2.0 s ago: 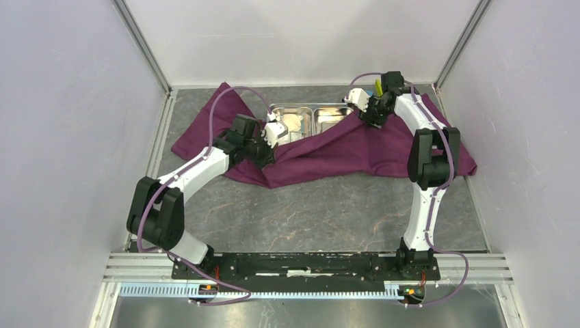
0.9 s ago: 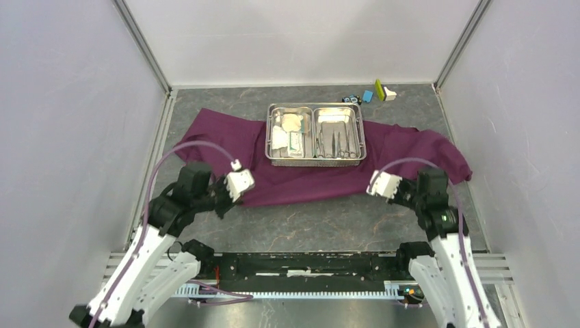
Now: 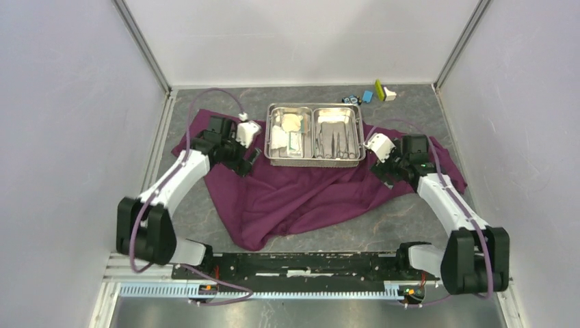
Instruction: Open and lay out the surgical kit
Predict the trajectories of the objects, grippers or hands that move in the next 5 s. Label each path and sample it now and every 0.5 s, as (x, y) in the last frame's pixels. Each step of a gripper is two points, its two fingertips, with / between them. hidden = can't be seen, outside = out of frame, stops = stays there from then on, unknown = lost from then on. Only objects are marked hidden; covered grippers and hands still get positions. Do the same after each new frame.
robot's left gripper: (232, 156)/(250, 169) (232, 152)/(252, 157) (238, 160)/(249, 164) (238, 153)/(238, 153) (237, 149)/(237, 149) (235, 155)/(242, 157) (232, 157)/(240, 159) (232, 155)/(238, 156) (236, 156)/(240, 157) (236, 155)/(239, 155) (235, 150)/(235, 150)
robot's right gripper: (383, 176)/(398, 159) (395, 166)/(413, 152) (400, 168)/(418, 154) (396, 156)/(415, 143) (376, 145)/(395, 137) (377, 146)/(396, 140) (386, 150)/(405, 143) stops

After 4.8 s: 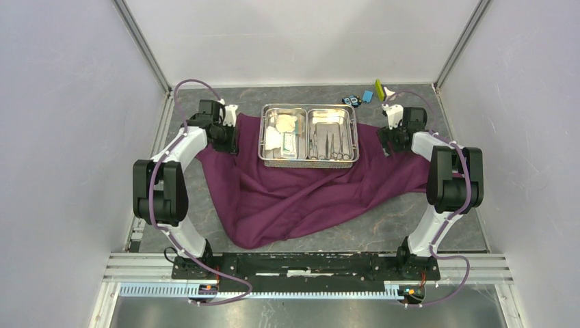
robot's right gripper: (386, 150)/(405, 143) (382, 148)/(401, 142) (376, 140)/(394, 135) (382, 142)/(393, 139) (387, 140)/(389, 139) (393, 137)/(393, 137) (394, 137)/(394, 137) (397, 140)/(400, 139) (393, 141)/(400, 139) (379, 151)/(393, 148) (386, 151)/(388, 150)

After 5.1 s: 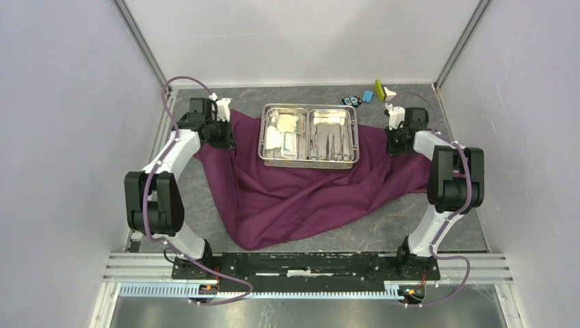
purple cloth wrap: (310, 174) (310, 174) (309, 173) (304, 173) (301, 179) (303, 185) (305, 187) (308, 190) (311, 193) stops
robot's left gripper: (235, 145)/(235, 145) (235, 145)/(235, 145) (220, 140)/(220, 140) (199, 144)/(199, 144) (167, 168)/(167, 168) (158, 197)/(158, 197) (151, 206)/(151, 206) (151, 209)/(151, 209) (138, 207)/(161, 218) (160, 158)/(187, 167) (206, 140)/(225, 136)
robot's right gripper: (387, 150)/(387, 150) (395, 144)/(395, 144) (409, 143)/(409, 143) (430, 145)/(430, 145) (454, 164)/(454, 164) (460, 189)/(460, 189) (465, 202)/(465, 202) (468, 215)/(468, 215) (456, 227)/(476, 212) (429, 181)/(450, 166) (389, 153)/(407, 144)

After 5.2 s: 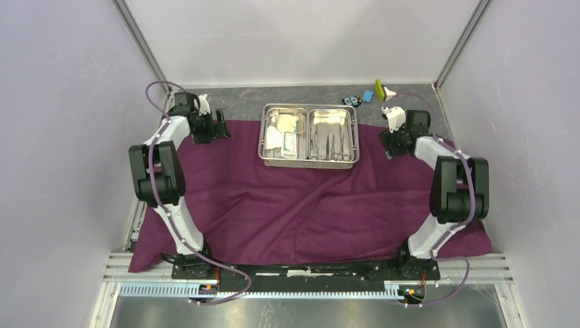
robot's left gripper: (212, 141)/(230, 137) (214, 140)/(228, 136) (214, 135)/(221, 132) (214, 132)/(220, 129) (212, 131)/(219, 126) (204, 129)/(219, 123) (226, 132)/(241, 132) (230, 133)/(233, 133) (232, 131)/(232, 131) (226, 130)/(226, 130) (223, 126)/(223, 126)
robot's right gripper: (387, 152)/(403, 145) (390, 141)/(402, 137) (394, 134)/(400, 132) (395, 128)/(399, 126) (394, 124)/(398, 123) (395, 117)/(409, 112) (385, 133)/(400, 128) (387, 133)/(392, 132) (389, 131)/(389, 131) (388, 123)/(388, 123) (385, 118)/(385, 118)

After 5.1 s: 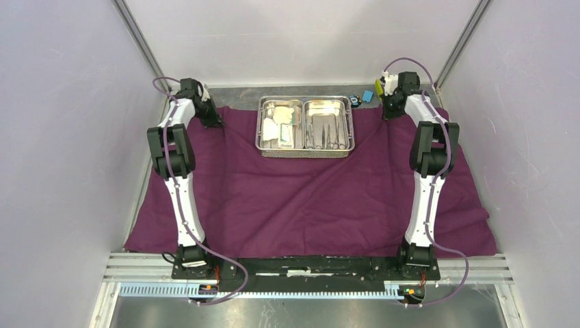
robot's left gripper: (223, 125)/(223, 125) (222, 126)/(222, 126) (201, 128)/(208, 123) (201, 129)/(216, 119) (203, 124)/(220, 116) (192, 127)/(207, 118) (187, 130)/(201, 120) (181, 134)/(197, 124) (217, 126)/(234, 120) stops
robot's right gripper: (385, 118)/(385, 118) (387, 120)/(393, 118) (397, 122)/(413, 120) (387, 114)/(405, 111) (388, 114)/(408, 110) (401, 120)/(422, 119) (411, 125)/(432, 124) (411, 125)/(433, 119) (372, 120)/(391, 114) (375, 121)/(389, 117) (380, 117)/(380, 117)

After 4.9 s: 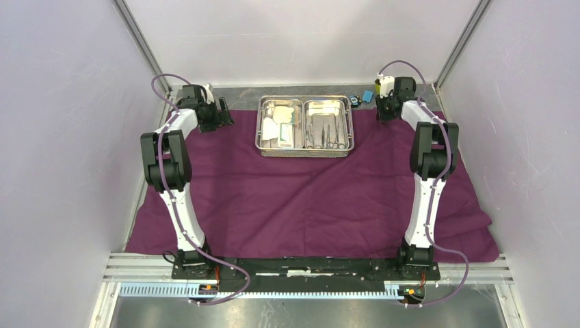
robot's left gripper: (217, 128)/(234, 123) (214, 126)/(231, 121) (208, 122)/(225, 116) (208, 127)/(225, 121) (213, 124)/(220, 122) (212, 124)/(222, 120) (218, 126)/(235, 122) (222, 126)/(236, 125) (229, 126)/(232, 126) (228, 127)/(228, 127) (226, 127)/(226, 127)

